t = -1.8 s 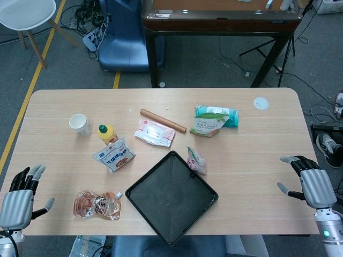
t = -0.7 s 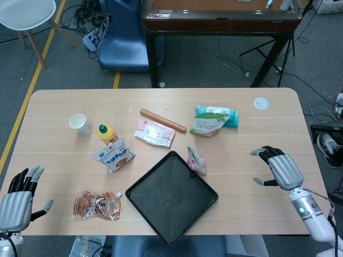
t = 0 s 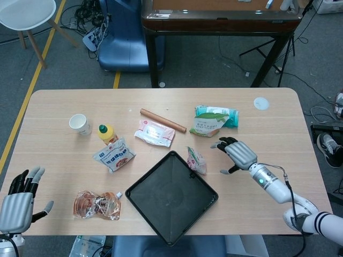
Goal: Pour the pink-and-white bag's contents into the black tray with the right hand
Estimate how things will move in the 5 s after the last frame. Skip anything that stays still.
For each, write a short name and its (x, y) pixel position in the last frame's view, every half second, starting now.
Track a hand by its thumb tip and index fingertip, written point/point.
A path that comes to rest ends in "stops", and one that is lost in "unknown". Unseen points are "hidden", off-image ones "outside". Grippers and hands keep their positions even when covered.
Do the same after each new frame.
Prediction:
pink-and-white bag: (197, 161) (197, 161) (198, 162) (204, 165) (203, 164) (200, 162) (197, 161) (196, 160) (197, 160) (198, 157) (200, 154)
right robot hand: (220, 171)/(211, 147) (209, 170)/(198, 148) (205, 173)/(195, 149) (213, 179)/(205, 154) (214, 179)/(206, 155) (210, 177)/(201, 153) (203, 174)/(195, 150) (206, 173)/(196, 148) (203, 172)/(196, 149) (204, 167)/(200, 150) (205, 164)/(201, 146)

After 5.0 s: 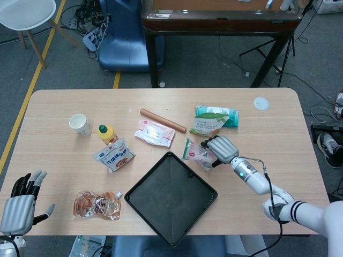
pink-and-white bag: (200, 154) (193, 160) (189, 162) (186, 163) (188, 164) (191, 165) (200, 161) (208, 159) (216, 173) (219, 184) (218, 186)
left robot hand: (54, 205)/(46, 172) (51, 205)/(43, 172) (51, 205)/(41, 173) (50, 206)/(40, 173) (49, 206)/(39, 173) (51, 205)/(41, 173) (54, 205)/(45, 172) (56, 205)/(48, 172) (59, 205)/(52, 171) (62, 204)/(56, 171) (63, 204)/(57, 171)
right robot hand: (205, 164)/(201, 146) (200, 167)/(193, 152) (197, 167)/(188, 156) (195, 168)/(185, 159) (197, 169)/(186, 160) (199, 170)/(191, 158) (204, 170)/(202, 153) (210, 170)/(214, 151) (219, 184)/(222, 164) (223, 195)/(223, 174) (222, 198)/(219, 175)

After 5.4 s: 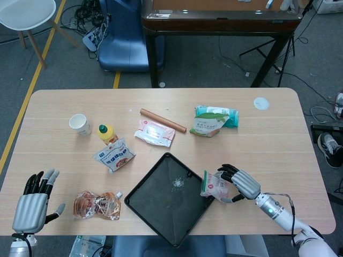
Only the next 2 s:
pink-and-white bag: (215, 186) (221, 184) stops
right robot hand: (221, 199)/(215, 175) (224, 198)/(214, 169) (229, 196)/(218, 167) (241, 191)/(232, 160) (270, 184)/(271, 155)

